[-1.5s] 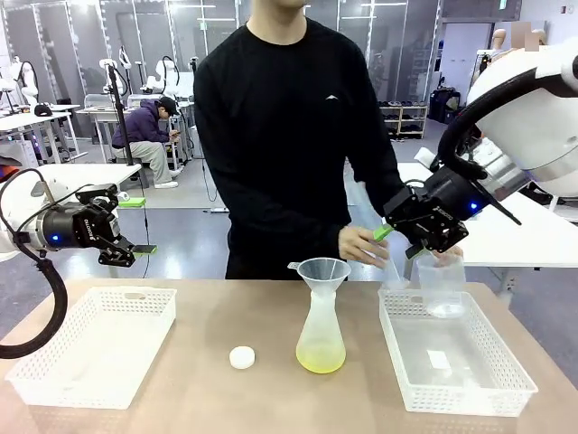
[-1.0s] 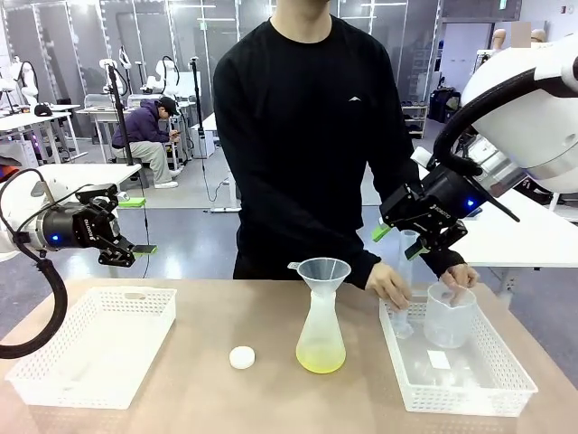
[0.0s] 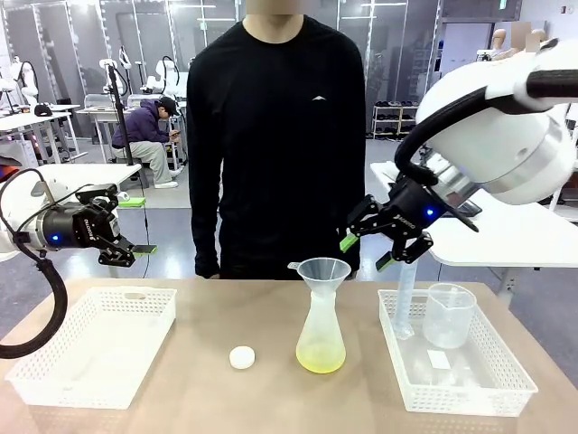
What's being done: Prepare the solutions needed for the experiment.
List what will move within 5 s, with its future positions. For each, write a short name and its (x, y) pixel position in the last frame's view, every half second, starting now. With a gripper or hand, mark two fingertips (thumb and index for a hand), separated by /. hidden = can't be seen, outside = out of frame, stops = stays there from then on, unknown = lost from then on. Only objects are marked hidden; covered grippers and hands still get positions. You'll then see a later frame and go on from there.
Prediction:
clear plastic funnel: (322, 285) (322, 285) (322, 285) (322, 285) (322, 285) (322, 285) (322, 282) (323, 264) (326, 239) (341, 225) (382, 231)
robot's right gripper: (376, 268)/(344, 248) (366, 268)/(333, 249) (363, 279)/(330, 259) (355, 288)/(327, 271) (344, 284)/(330, 276) (336, 280)/(334, 279) (336, 280)/(335, 279) (339, 265)/(337, 264) (343, 233)/(341, 232) (350, 217)/(349, 216) (404, 223)/(402, 222)

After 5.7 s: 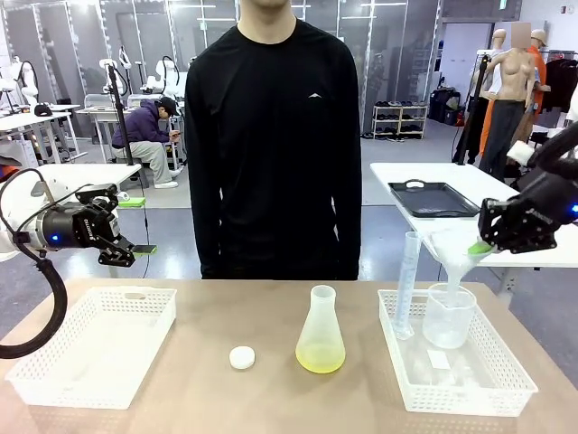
clear plastic funnel: (457, 260) (452, 312) (446, 344) (450, 346) (451, 346) (456, 347) stops
conical flask with yellow liquid: (321, 333) (321, 333) (320, 333) (294, 301) (291, 288) (296, 278) (307, 275) (297, 270) (286, 266) (289, 269) (280, 282)
white screw cap: (242, 357) (242, 357) (242, 357) (242, 357) (242, 357) (242, 357) (264, 299) (275, 254) (283, 223) (290, 227) (282, 240)
hand on the left: outside outside (217, 275)/(211, 282) (219, 276)/(214, 283) (220, 273)/(216, 282) (236, 305)/(231, 322) (266, 280)/(260, 300) (279, 242)/(271, 257) (285, 214)/(277, 224) (284, 215)/(282, 232) (284, 233)/(280, 250)
hand on the right: outside (330, 272)/(355, 281) (309, 301)/(330, 316) (289, 267)/(301, 278) (284, 257)/(295, 268) (288, 249)/(299, 260) (293, 245)/(309, 253) (284, 240)/(298, 244) (274, 235)/(286, 237) (279, 238)/(294, 245) (282, 242)/(297, 247)
robot's right gripper: (473, 255)/(471, 254) (466, 307)/(465, 306) (470, 339)/(453, 330) (479, 334)/(442, 315) (479, 334)/(442, 316) (479, 334)/(442, 316) (461, 315)/(427, 295) (416, 293)/(399, 264) (410, 294)/(407, 257) stops

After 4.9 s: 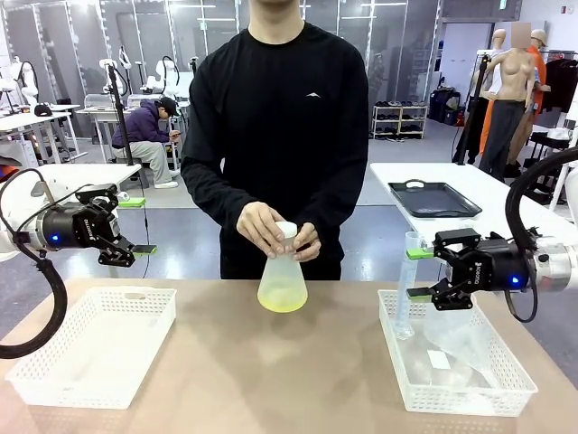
clear graduated cylinder: (407, 285) (407, 285) (407, 285) (407, 285) (407, 285) (407, 285) (407, 285) (407, 285) (407, 285) (403, 273) (379, 233)
clear plastic beaker: (449, 316) (449, 316) (449, 316) (449, 316) (449, 316) (449, 316) (449, 316) (449, 316) (449, 316) (440, 304) (411, 259)
clear plastic funnel: (458, 347) (458, 347) (458, 347) (458, 347) (458, 347) (458, 347) (458, 347) (458, 347) (458, 347) (441, 332) (402, 276)
conical flask with yellow liquid: (283, 271) (269, 324) (268, 340) stops
white screw cap: (284, 230) (272, 282) (267, 300) stops
white perforated basket: (453, 353) (453, 353) (453, 353) (453, 353) (453, 353) (453, 353) (453, 353) (453, 353) (453, 353) (433, 338) (395, 279)
hand on the left: (285, 222)/(284, 239) (277, 274)/(268, 294) (273, 289)/(254, 311) (238, 260)/(234, 260) (203, 275)/(197, 283) outside (301, 244)/(312, 258) (362, 297)/(363, 309) (423, 360)/(436, 385) (413, 344)/(410, 366) (377, 290)/(377, 305)
hand on the right: (275, 241)/(293, 246) (313, 246)/(315, 251) (332, 260)/(334, 265) (330, 271)/(334, 279) (325, 270)/(325, 276) (337, 262)/(338, 268) (353, 254)/(359, 259) (364, 245)/(369, 250) (387, 259)/(383, 276) (390, 274)/(414, 278) (385, 241)/(392, 254)
robot's left gripper: (145, 206)/(156, 248) (145, 206)/(156, 248) (145, 206)/(156, 248) (145, 206)/(156, 248) (179, 218)/(193, 251) (215, 249)/(227, 265) (213, 246)/(225, 261) (244, 245)/(262, 244) (252, 257)/(270, 246) (251, 252)/(269, 242) (250, 277)/(271, 258)

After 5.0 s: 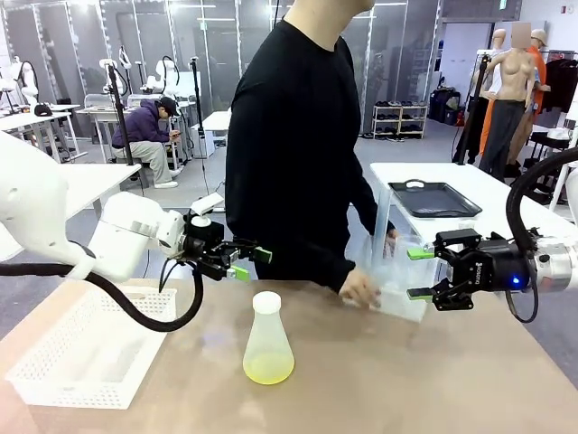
clear graduated cylinder: (379, 233) (377, 191) (393, 166) (409, 167) (413, 170) stops
clear plastic beaker: (411, 259) (405, 210) (417, 182) (429, 181) (432, 184) stops
clear plastic funnel: (402, 276) (411, 218) (427, 190) (440, 191) (443, 194) stops
white screw cap: (266, 302) (266, 302) (266, 302) (266, 302) (266, 302) (266, 302) (266, 302) (266, 302) (266, 302) (262, 301) (259, 291)
white perforated basket: (395, 279) (401, 221) (417, 193) (430, 192) (433, 195) (435, 195) stops
hand on the left: (377, 290)/(377, 305) (404, 227)/(403, 239) (427, 194)/(425, 205) (439, 191)/(437, 202) (442, 194)/(439, 206) (445, 194)/(441, 205) (448, 193)/(444, 204) stops
hand on the right: (385, 241)/(392, 254) (377, 197)/(387, 206) (391, 173)/(402, 178) (407, 172)/(417, 176) (410, 175)/(420, 179) stops
robot's left gripper: (250, 277)/(271, 258) (256, 279)/(276, 261) (254, 287)/(277, 269) (239, 295)/(269, 278) (239, 298)/(270, 282) (248, 309)/(279, 292) (255, 322)/(287, 304) (258, 331)/(292, 312) (267, 329)/(290, 316) (277, 324)/(283, 321) (277, 321)/(285, 316)

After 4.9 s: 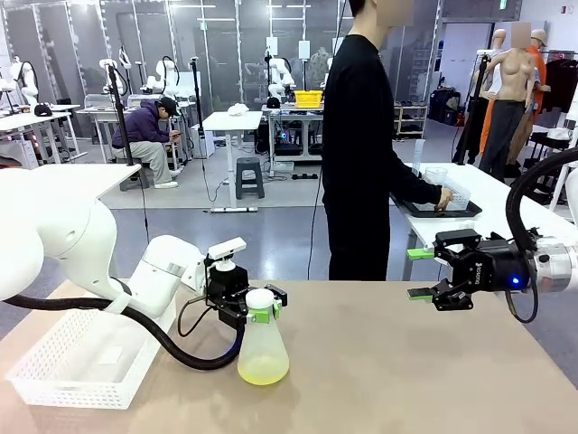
conical flask with yellow liquid: (263, 341) (265, 307) (258, 271) (215, 234) (158, 225) (112, 242) (91, 270) (96, 292) (103, 312) (110, 324) (113, 325)
white screw cap: (259, 298) (260, 263) (252, 226) (208, 192) (149, 185) (101, 202) (80, 231) (86, 251) (93, 272) (100, 284) (104, 287)
robot's left gripper: (276, 323)/(284, 318) (283, 294)/(291, 289) (275, 248)/(283, 243) (231, 214)/(238, 209) (173, 202)/(179, 197) (123, 221)/(128, 216) (108, 247)/(113, 241) (113, 272)/(118, 266) (118, 287)/(122, 282) (126, 301)/(131, 295) (122, 307)/(134, 293)

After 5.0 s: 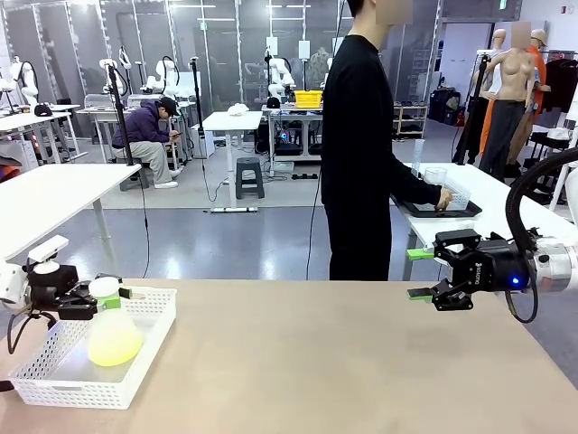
robot's left gripper: (122, 307)/(134, 293) (113, 310)/(133, 288) (109, 301)/(128, 280) (111, 301)/(130, 280) (111, 301)/(130, 280) (98, 291)/(116, 270) (80, 280)/(102, 260) (57, 252)/(82, 244) (32, 240)/(63, 255) (38, 247)/(64, 263) (43, 246)/(57, 280)

